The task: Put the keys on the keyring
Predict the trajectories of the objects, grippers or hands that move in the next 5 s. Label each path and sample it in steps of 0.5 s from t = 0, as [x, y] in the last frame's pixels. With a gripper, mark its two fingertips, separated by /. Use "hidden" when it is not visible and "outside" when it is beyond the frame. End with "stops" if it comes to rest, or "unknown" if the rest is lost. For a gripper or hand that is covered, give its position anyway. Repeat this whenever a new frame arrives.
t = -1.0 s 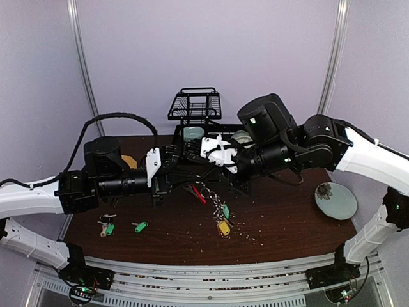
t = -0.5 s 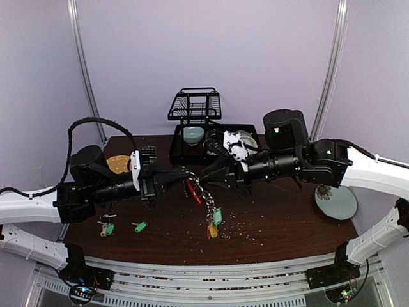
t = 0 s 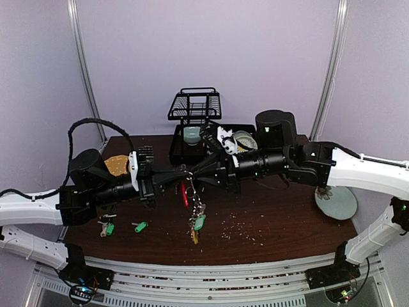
large keyring with red handle and tagged keys: [193, 202] [193, 202] [196, 203] [198, 203] [196, 188] [196, 176] [197, 175] [197, 173] [187, 167] [188, 193] [195, 229]
left gripper: [187, 171]/[187, 175] [187, 170]/[187, 173] [188, 176]/[188, 179] [189, 177]/[189, 180] [177, 173]/[182, 183] [172, 173]/[179, 185] [181, 178]/[185, 185] [187, 180]/[187, 184] [175, 175]/[175, 178] [174, 194]/[172, 198] [184, 222]/[181, 226]
right gripper: [190, 171]/[194, 177] [190, 169]/[192, 176] [199, 167]/[198, 180] [195, 174]/[195, 182] [196, 164]/[197, 167] [198, 152]/[199, 156] [195, 152]/[198, 155] [198, 152]/[199, 156] [224, 158]/[220, 167] [228, 164]/[226, 169] [231, 162]/[229, 166]

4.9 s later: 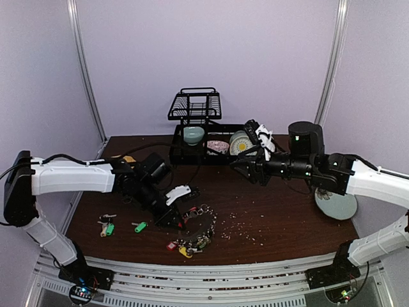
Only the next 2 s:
large keyring with red handle and tagged keys: [195, 231] [195, 214] [191, 214] stops
left gripper: [185, 224]/[181, 228] [183, 205]/[180, 209] [171, 193]/[168, 197] [141, 174]/[139, 185] [109, 160]/[110, 176]
right gripper: [231, 162]/[229, 166] [231, 162]/[229, 166] [231, 162]/[229, 166] [273, 160]/[271, 168] [313, 163]/[310, 174]

